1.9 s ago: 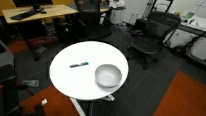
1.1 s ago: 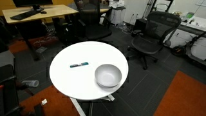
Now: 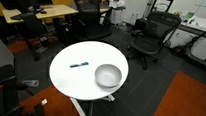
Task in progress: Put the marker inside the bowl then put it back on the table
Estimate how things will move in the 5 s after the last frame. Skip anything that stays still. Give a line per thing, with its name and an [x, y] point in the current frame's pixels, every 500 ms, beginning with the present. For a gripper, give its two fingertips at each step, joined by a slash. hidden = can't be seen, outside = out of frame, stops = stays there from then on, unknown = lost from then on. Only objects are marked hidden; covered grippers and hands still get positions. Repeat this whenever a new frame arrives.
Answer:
gripper: [49, 45]/[43, 38] [60, 47]/[56, 39] [69, 51]/[66, 43] [75, 55]/[72, 48] [79, 58]/[77, 50] [83, 61]/[81, 53] [84, 64]/[82, 56] [85, 66]/[84, 58] [85, 68]/[84, 60] [85, 67]/[84, 63] [85, 65]/[85, 64]

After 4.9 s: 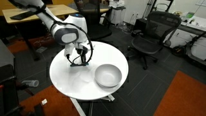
teal marker: [79, 64] [85, 61] [94, 55] [104, 54] [106, 59] [108, 65] [108, 75] [107, 78] stops
gripper: [85, 65]/[84, 64] [90, 62]/[90, 60] [100, 55]/[99, 53] [111, 55]/[110, 52] [117, 61]/[117, 58] [118, 68]/[117, 65] [117, 72]/[116, 68] [118, 72]/[115, 63] [119, 64]/[115, 54] [112, 57]/[108, 47] [108, 61]/[104, 51]

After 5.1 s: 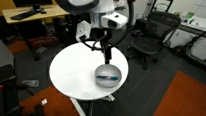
teal marker: [107, 78] [107, 78] [107, 78] [107, 78] [107, 78] [107, 78] [107, 78] [107, 79] [108, 78] [111, 69] [103, 62]
gripper: [108, 63]/[104, 53] [106, 71]/[103, 60] [106, 75]/[104, 64] [109, 78]/[107, 67] [111, 81]/[109, 70] [112, 83]/[109, 72] [112, 84]/[110, 75] [111, 82]/[111, 79] [112, 80]/[112, 78] [115, 70]/[114, 68] [111, 60]/[110, 58]

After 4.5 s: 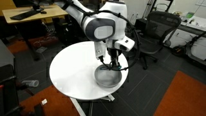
teal marker: [111, 68] [103, 61] [95, 55] [87, 56] [84, 59] [83, 61] [83, 67] stops
gripper: [115, 70]/[114, 68] [110, 59]/[109, 57] [100, 55]/[99, 53] [91, 56]/[90, 55] [88, 60]/[88, 58] [87, 62]/[86, 61] [87, 63]/[85, 57] [88, 56]/[85, 49] [87, 50]/[83, 44] [84, 46]/[80, 40] [83, 45]/[79, 39]

